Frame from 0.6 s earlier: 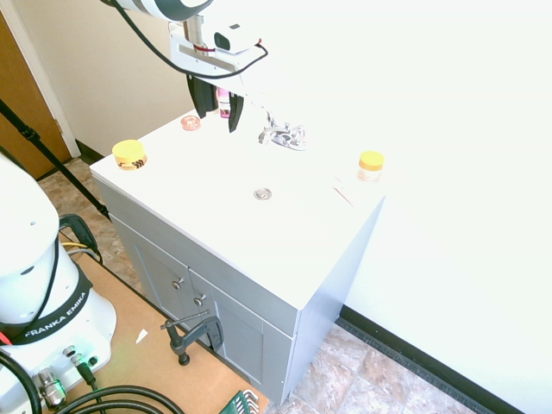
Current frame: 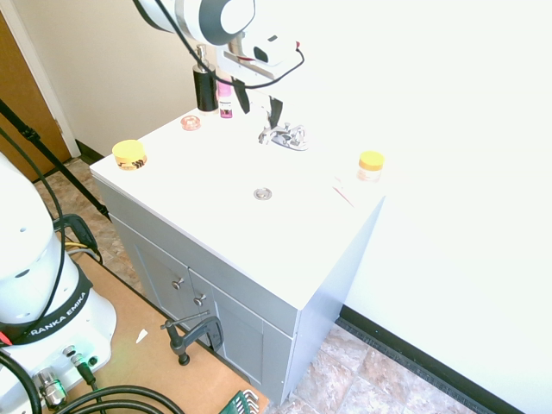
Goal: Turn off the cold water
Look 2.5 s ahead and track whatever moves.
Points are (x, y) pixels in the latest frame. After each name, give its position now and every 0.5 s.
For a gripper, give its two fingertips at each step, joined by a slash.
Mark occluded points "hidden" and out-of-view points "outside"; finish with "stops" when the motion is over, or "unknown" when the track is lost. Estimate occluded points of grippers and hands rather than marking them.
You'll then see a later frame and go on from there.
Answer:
gripper: (280, 120)/(257, 106) (318, 126)/(295, 115) (322, 138)/(300, 127) (332, 137)/(310, 127) (343, 133)/(320, 124) (332, 130)/(309, 121)

